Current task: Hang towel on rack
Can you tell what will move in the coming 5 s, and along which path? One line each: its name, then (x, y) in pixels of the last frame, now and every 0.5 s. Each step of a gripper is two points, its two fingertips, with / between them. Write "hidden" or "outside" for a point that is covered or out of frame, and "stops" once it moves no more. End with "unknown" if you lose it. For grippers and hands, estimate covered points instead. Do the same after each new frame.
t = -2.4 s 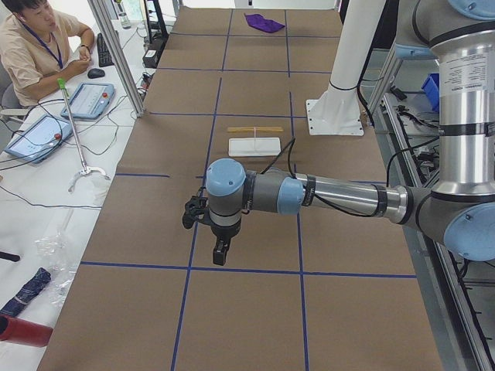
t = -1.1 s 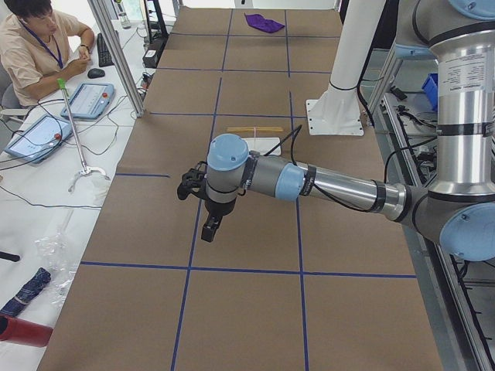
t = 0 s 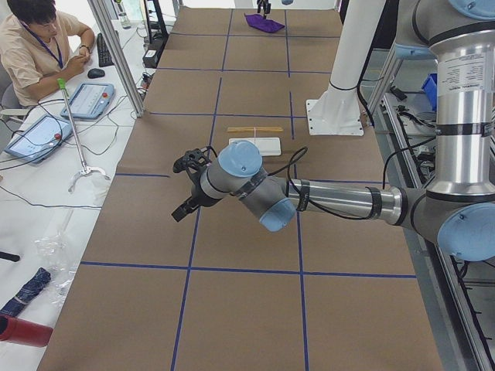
purple towel: (264, 23) (264, 23) (264, 23) (264, 23) (265, 23) (263, 25) (252, 34) (240, 43) (230, 52) (234, 69) (239, 75)
robot's left gripper: (178, 217)/(200, 200) (178, 216)/(200, 200) (178, 216)/(200, 200) (178, 215)/(200, 199) (177, 215)/(200, 199) (181, 212)/(203, 196) (181, 204)/(203, 189) (180, 175)/(197, 157) (194, 119)/(200, 99) (216, 91)/(213, 79) (226, 89)/(222, 78)
robot's right gripper: (264, 20)/(259, 14) (267, 25)/(262, 20) (269, 27)/(264, 22) (267, 26)/(266, 25) (264, 24)/(264, 24) (256, 17)/(256, 17) outside outside (227, 22)/(227, 22) (233, 37)/(233, 37) (239, 43)/(239, 43)

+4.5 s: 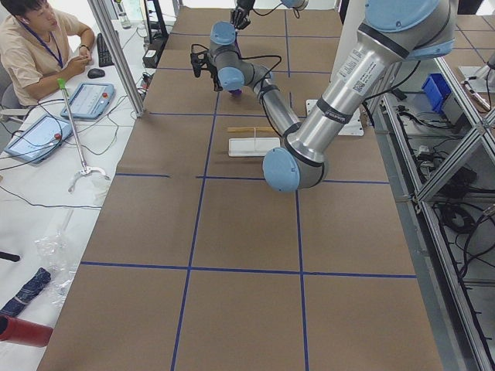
purple towel: (234, 70) (240, 75) (245, 80) (245, 82) (244, 86) (243, 92) (243, 98) (242, 106) (240, 117) (238, 128) (238, 129)
robot's left gripper: (216, 91)/(214, 79) (227, 89)/(222, 78) (235, 84)/(230, 73) (240, 82)/(234, 70) (238, 79)/(236, 76) (238, 78)/(238, 77) (238, 81)/(238, 81) (239, 92)/(239, 92) (237, 119)/(237, 119) (236, 135)/(236, 135) (236, 139)/(237, 139)
robot's right gripper: (233, 37)/(233, 37) (239, 43)/(239, 43) (241, 45)/(241, 45) (240, 45)/(240, 45) (240, 45)/(240, 44) (240, 45)/(240, 45) (245, 49)/(240, 45) (245, 48)/(237, 40) (241, 48)/(234, 39) stops

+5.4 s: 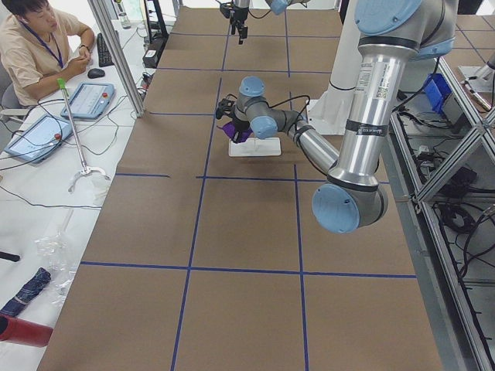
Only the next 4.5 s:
robot's left gripper: (235, 143)/(236, 141) (227, 152)/(236, 139) (205, 170)/(219, 157) (198, 209)/(213, 192) (209, 248)/(217, 223) (223, 265)/(226, 238) (221, 262)/(224, 235) stops
robot's right gripper: (240, 44)/(233, 35) (237, 40)/(231, 32) (236, 31)/(232, 22) (240, 20)/(238, 10) (245, 9)/(244, 2) (246, 4)/outside (245, 9)/(244, 3) stops

